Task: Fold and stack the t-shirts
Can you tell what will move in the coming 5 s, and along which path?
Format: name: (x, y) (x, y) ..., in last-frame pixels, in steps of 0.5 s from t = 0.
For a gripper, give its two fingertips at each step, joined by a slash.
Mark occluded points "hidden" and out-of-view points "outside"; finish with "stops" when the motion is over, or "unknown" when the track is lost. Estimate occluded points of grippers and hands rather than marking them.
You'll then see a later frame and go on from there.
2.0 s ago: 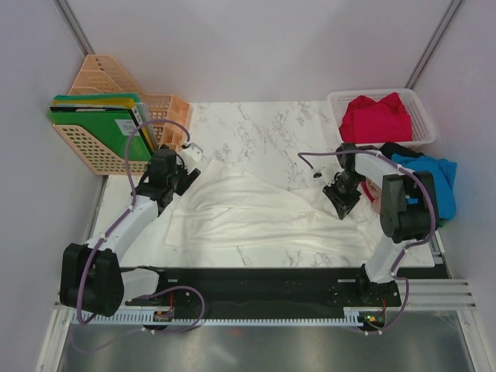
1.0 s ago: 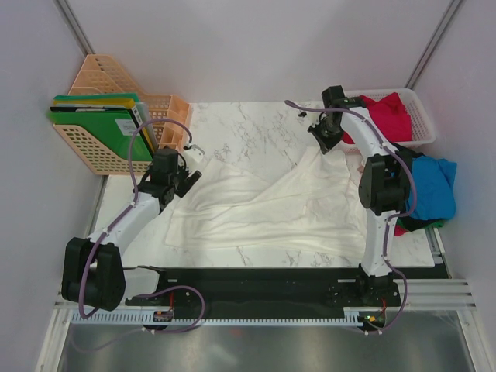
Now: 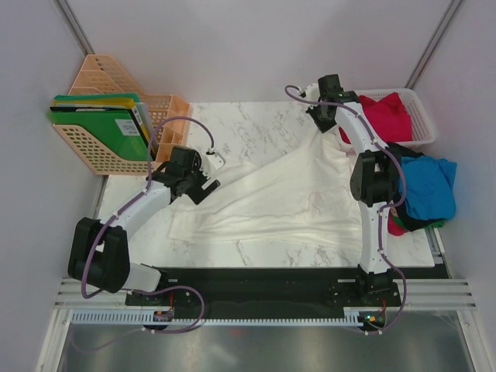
white t-shirt: (282, 199) (282, 199) (282, 200) (282, 200) (282, 200) (282, 200) (282, 200) (282, 199) (278, 196) (273, 204) (272, 212)
robot's left gripper: (188, 174)/(204, 193) (192, 177)/(207, 197) (200, 143)/(216, 160) (197, 144)/(212, 158) (203, 153)/(217, 165) (208, 152)/(220, 163) (216, 155)/(216, 155) (216, 162)/(216, 162) (207, 150)/(207, 150) (196, 162)/(196, 162) (188, 172)/(188, 172)
robot's right gripper: (324, 130)/(324, 130) (326, 135)/(326, 135) (326, 145)/(326, 145) (326, 144)/(326, 144) (326, 145)/(326, 145) (325, 145)/(325, 145) (325, 146)/(325, 146) (324, 144)/(324, 144) (334, 139)/(334, 139) (351, 168)/(351, 168) (355, 196)/(355, 196)

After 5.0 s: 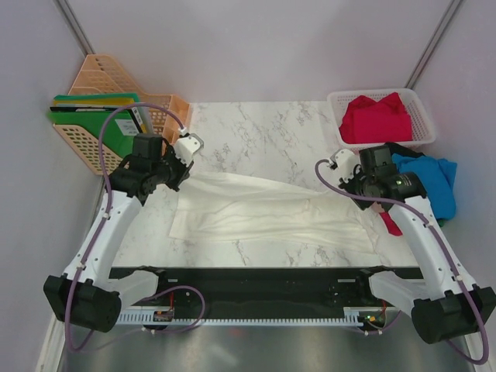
white t-shirt: (272, 213) (274, 222) (279, 215) (276, 202) (275, 193) (277, 194) (282, 208) (283, 214) (280, 215) (277, 216) (276, 216)
robot's left gripper: (188, 174)/(188, 174) (187, 193)/(187, 193) (192, 186)/(192, 186) (201, 154)/(201, 154) (203, 139)/(203, 139) (199, 151)/(199, 151) (192, 183)/(192, 183) (192, 196)/(192, 196) (181, 187)/(181, 187) (179, 183)/(179, 183) (178, 190)/(178, 190)
robot's right gripper: (356, 198)/(356, 198) (357, 217)/(357, 217) (353, 195)/(353, 195) (339, 164)/(339, 164) (340, 141)/(340, 141) (341, 150)/(341, 150) (348, 171)/(348, 171) (348, 191)/(348, 191) (349, 209)/(349, 209) (347, 215)/(347, 215) (345, 242)/(351, 229)

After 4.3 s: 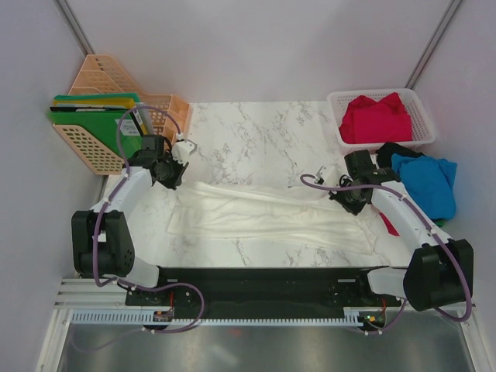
robot's left gripper: (179, 182)/(179, 182) (179, 190)/(179, 190) (177, 190)/(177, 190) (177, 190)/(177, 190) (171, 194)/(180, 201) (173, 196)/(183, 203) (182, 187)/(192, 194) (179, 211)/(189, 219) (176, 212)/(186, 219) (178, 207)/(187, 214) (178, 205)/(188, 213)
robot's right gripper: (347, 210)/(347, 210) (346, 230)/(346, 230) (347, 243)/(356, 223) (349, 230)/(361, 210) (351, 226)/(364, 206) (351, 222)/(361, 206) (352, 221)/(362, 205) (352, 221)/(363, 204) (350, 223)/(363, 205) (334, 223)/(341, 214) (343, 213)/(351, 207)

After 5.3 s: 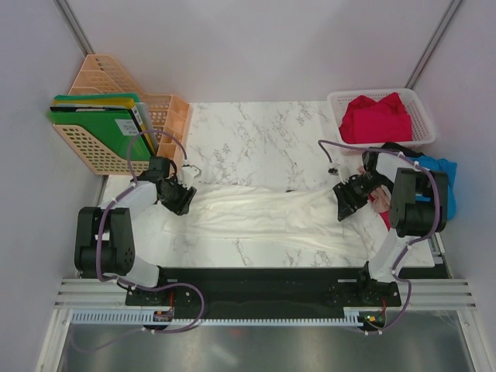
robot's left gripper: (178, 204)/(188, 211) (178, 204)/(187, 211) (178, 204)/(187, 211) (177, 203)/(187, 210) (176, 190)/(186, 198) (180, 191)/(189, 198) (181, 181)/(189, 188) (186, 187)/(186, 187) (186, 178)/(186, 178) (186, 167)/(186, 167) (182, 154)/(192, 162)
robot's right gripper: (338, 219)/(344, 214) (342, 215)/(342, 215) (357, 223)/(364, 217) (371, 230)/(381, 218) (369, 230)/(378, 220) (368, 229)/(378, 219) (369, 231)/(378, 220) (370, 231)/(380, 220) (369, 235)/(378, 225) (368, 242)/(377, 232) (369, 242)/(378, 230)

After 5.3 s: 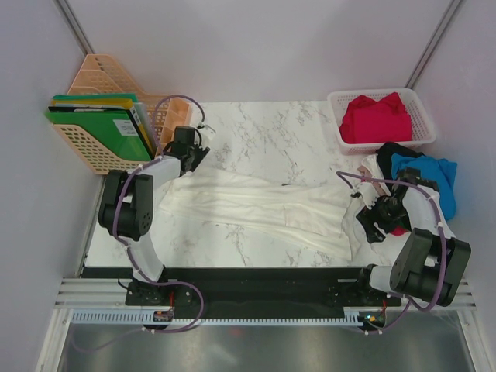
white t-shirt: (267, 208) (267, 208) (267, 208) (267, 207) (270, 205) (268, 203) (264, 199) (251, 200) (244, 202) stops
robot's left gripper: (180, 151)/(192, 160) (190, 165)/(208, 183) (192, 188)/(207, 205) (194, 185)/(209, 202) (195, 186)/(210, 203) (196, 189)/(209, 208) (201, 199)/(212, 220) (214, 211)/(221, 235) (226, 219)/(229, 244) (249, 221)/(249, 246) (274, 223)/(271, 248)
robot's right gripper: (368, 241)/(378, 228) (356, 224)/(372, 208) (330, 212)/(344, 199) (325, 224)/(338, 209) (332, 222)/(345, 206) (326, 206)/(340, 191) (311, 186)/(325, 171) (292, 165)/(305, 151) (282, 154)/(295, 139) (274, 148)/(287, 132) (261, 146)/(273, 129)

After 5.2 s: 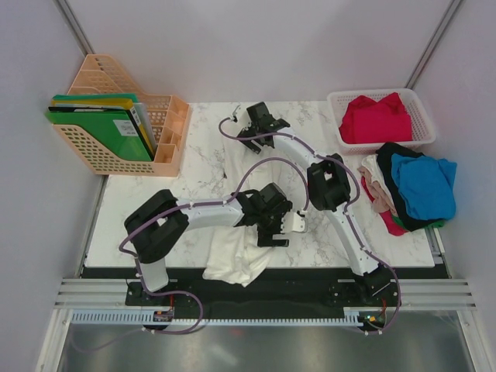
white t-shirt: (246, 205) (247, 203) (247, 202) (247, 202) (247, 202) (247, 202) (247, 200) (249, 191) (250, 183) stops
robot's left gripper: (278, 220)/(275, 245) (278, 192)/(278, 221) (217, 132)/(232, 159) (159, 153)/(182, 170) (184, 178)/(201, 193) (194, 183)/(210, 201) (188, 184)/(205, 201) (186, 190)/(204, 207) (187, 188)/(204, 205) (186, 193)/(203, 210) (185, 215)/(200, 233)
robot's right gripper: (257, 145)/(270, 128) (257, 115)/(275, 97) (301, 75)/(336, 55) (318, 177)/(341, 158) (297, 203)/(314, 186) (270, 152)/(287, 140) (264, 161)/(280, 149) (262, 143)/(278, 130) (264, 136)/(280, 122) (282, 131)/(305, 110) (297, 218)/(309, 200)

